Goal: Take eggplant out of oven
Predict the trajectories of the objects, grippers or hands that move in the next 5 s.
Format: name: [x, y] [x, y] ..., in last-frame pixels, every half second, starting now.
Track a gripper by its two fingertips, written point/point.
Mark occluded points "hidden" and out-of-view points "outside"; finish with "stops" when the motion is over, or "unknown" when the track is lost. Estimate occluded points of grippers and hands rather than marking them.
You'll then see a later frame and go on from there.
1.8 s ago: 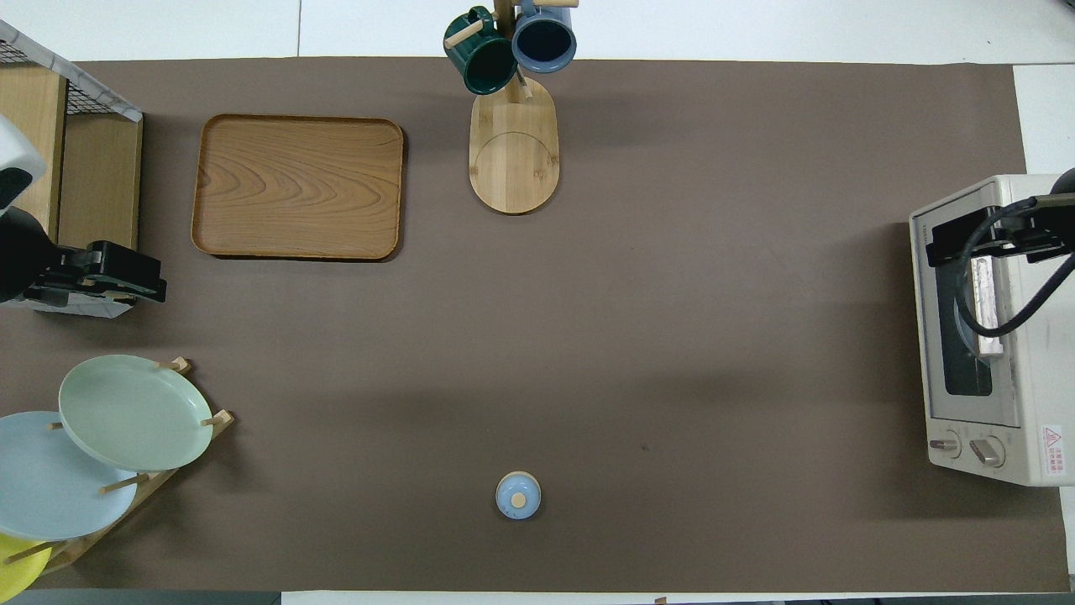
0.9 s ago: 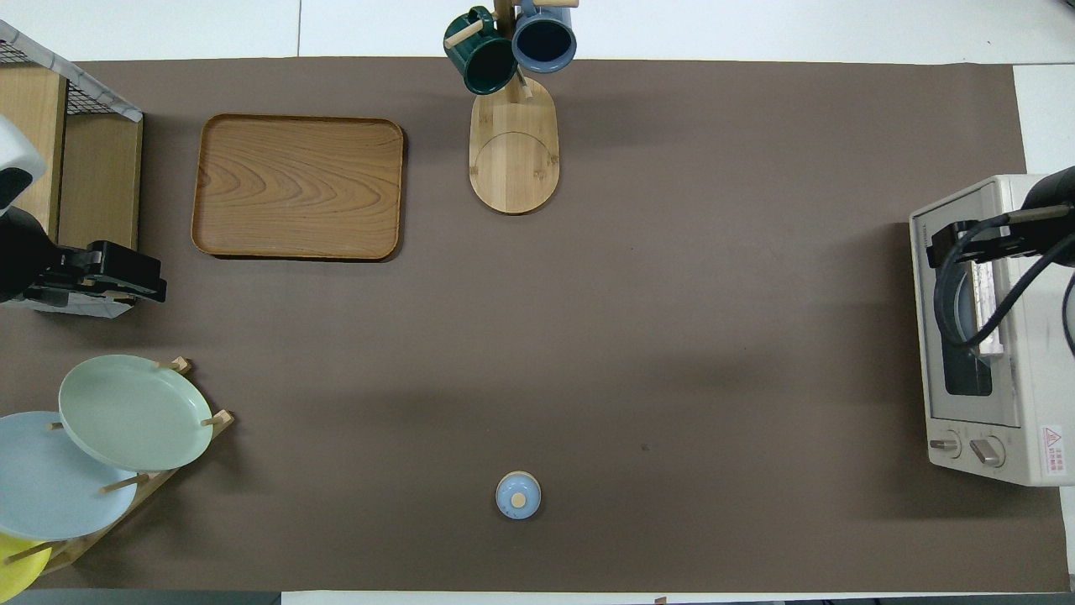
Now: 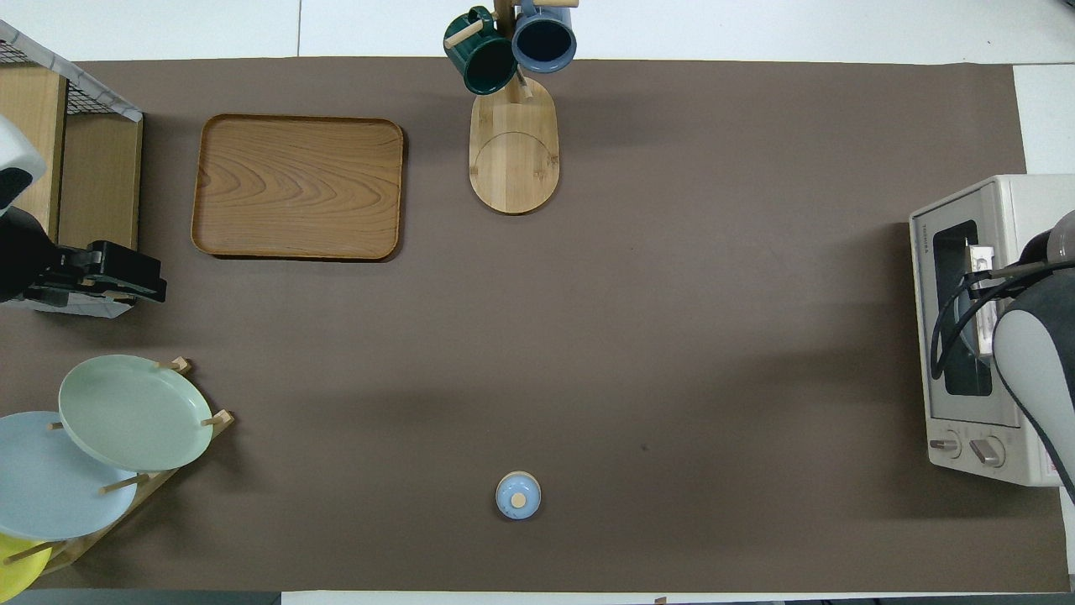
toaster oven door: [964, 306] [963, 306] [941, 307] [917, 308] [887, 312] [872, 315] stops
light blue plate: hidden hidden hidden hidden hidden hidden [964, 313] hidden hidden [943, 295] [843, 274]
robot's right gripper: [997, 289]/[996, 289] [990, 301]/[989, 301] [970, 302]/[970, 302] [899, 302]/[899, 302] [831, 300]/[830, 300] [806, 303]/[805, 303] [775, 290]/[769, 291] [903, 295]/[865, 295] [897, 303]/[864, 304] [893, 309]/[890, 309] [786, 297]/[785, 298]

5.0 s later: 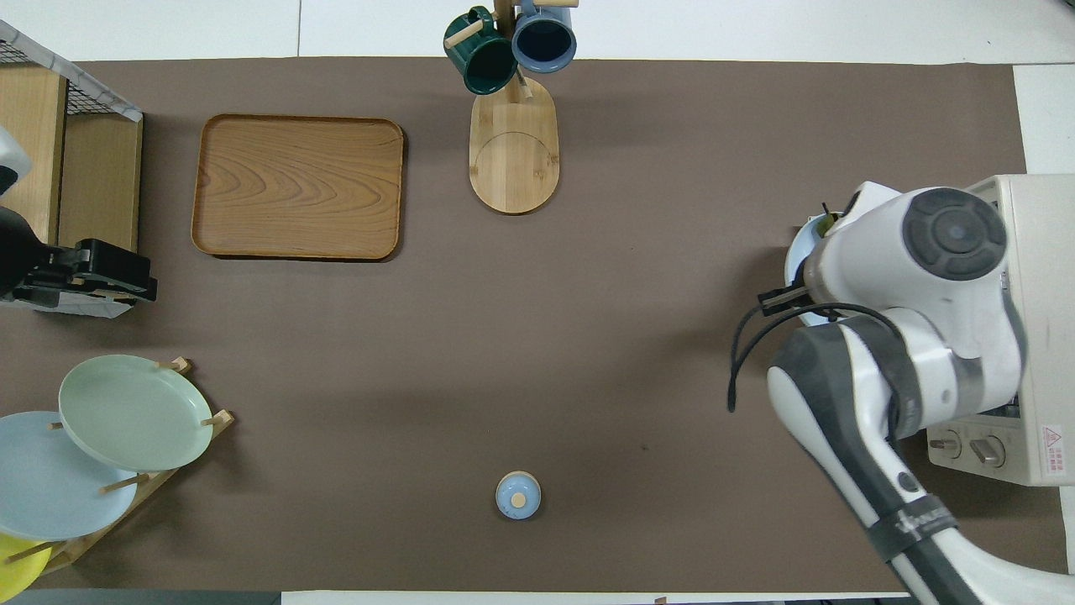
toaster oven door: [868, 316] [868, 316] [868, 316] [868, 316] [868, 316] [868, 316] [868, 316] [868, 316] [871, 315] [911, 309] [950, 306]
light blue plate: [850, 272] [685, 305] [532, 348] stops
dark purple eggplant: [853, 269] hidden [551, 341] [527, 346] [529, 346] [529, 346] [529, 346] [529, 346] [529, 346] [530, 347] [532, 337]
robot's left gripper: [141, 286]/[49, 293] [124, 280]/[31, 290] [127, 265]/[36, 276] [147, 253]/[61, 263] [197, 243]/[121, 263] [325, 231]/[256, 265] [469, 274]/[410, 313] [524, 310]/[475, 353] [547, 331]/[502, 368] [546, 338]/[513, 366] [541, 339]/[525, 354]
robot's right gripper: [793, 296]/[791, 297] [623, 326]/[621, 326] [478, 367]/[476, 367] [475, 352]/[465, 355] [591, 283]/[583, 285] [740, 291]/[740, 291] [780, 310]/[780, 310] [802, 314]/[802, 314] [808, 314]/[807, 314] [885, 288]/[885, 289] [997, 279]/[996, 279]

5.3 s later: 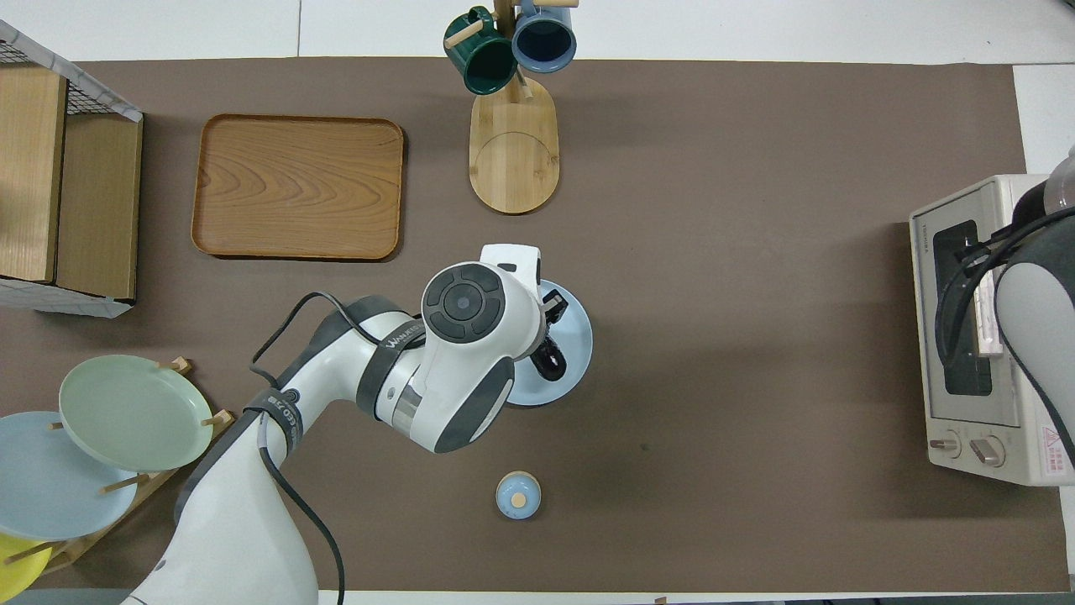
dark purple eggplant: [534, 324] [402, 240] [311, 190] [292, 175] stops
robot's left gripper: [539, 322]/[522, 337] [416, 227]/[395, 240] [310, 185]/[289, 191] [300, 176]/[280, 180] [309, 174]/[271, 180] [263, 141]/[200, 152] [184, 190]/[103, 203] [177, 278]/[94, 291] [145, 308]/[56, 323] [140, 289]/[48, 302] [128, 286]/[32, 297]
robot's right gripper: [982, 257]/[981, 257] [931, 256]/[913, 261] [988, 250]/[906, 267] [994, 251]/[907, 269] [1016, 275]/[926, 293] [1017, 277]/[927, 294] [1036, 261]/[943, 279] stops

